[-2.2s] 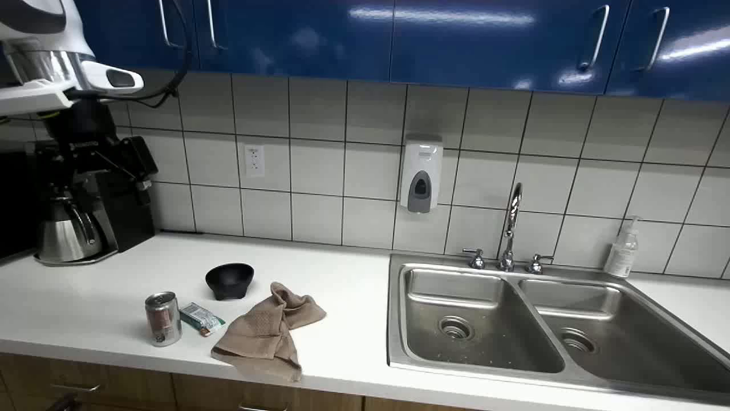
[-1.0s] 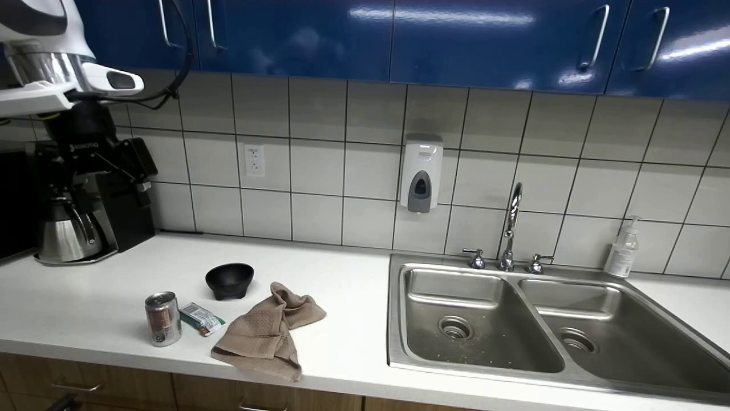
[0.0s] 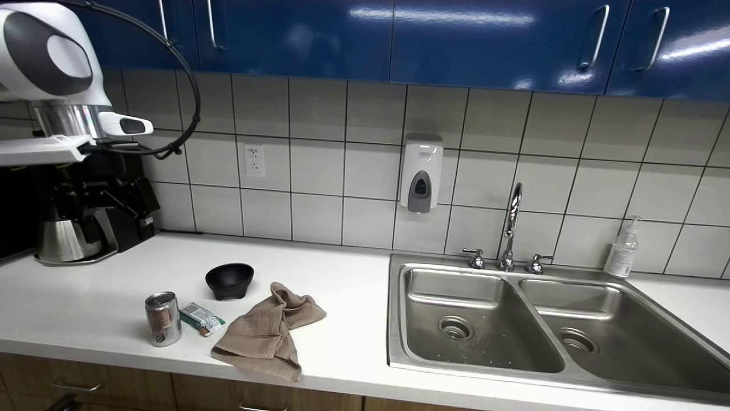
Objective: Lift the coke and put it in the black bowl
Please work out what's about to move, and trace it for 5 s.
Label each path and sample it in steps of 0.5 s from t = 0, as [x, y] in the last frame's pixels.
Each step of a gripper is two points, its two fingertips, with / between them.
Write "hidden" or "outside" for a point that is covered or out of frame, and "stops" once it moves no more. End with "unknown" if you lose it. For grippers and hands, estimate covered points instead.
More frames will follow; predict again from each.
gripper: [146, 237]/[96, 241] [149, 262]/[102, 263] [164, 278]/[120, 279] [173, 289]/[133, 289] [178, 294]/[139, 295] [177, 303]/[138, 305] [178, 312]/[140, 314] [178, 313]/[140, 315] [177, 315]/[139, 317] [179, 316]/[140, 318] [176, 320]/[150, 321]

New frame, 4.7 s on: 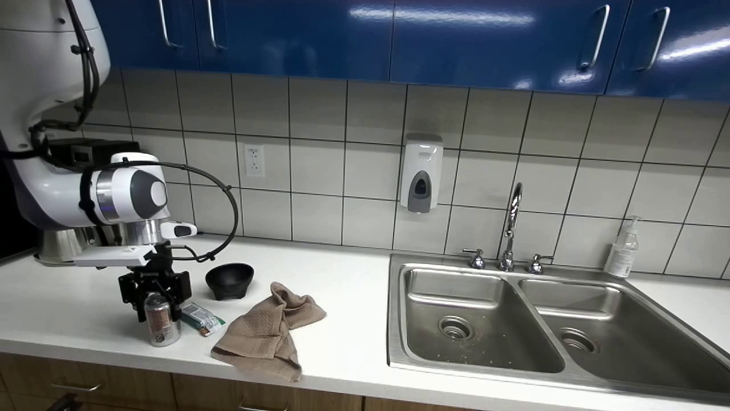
silver coke can: [161, 319] [166, 315] [182, 281] [200, 266] [214, 264] [222, 261] [224, 262] [225, 266] [226, 269] stops
gripper: [177, 319]/[145, 320] [180, 318]/[155, 319] [196, 284]/[172, 283] [211, 268]/[190, 267] [224, 266]/[207, 265] [232, 263]/[216, 262] [234, 263]/[218, 262] [233, 269]/[218, 268] [234, 273]/[219, 272] [235, 272]/[215, 270] [231, 262]/[210, 260]

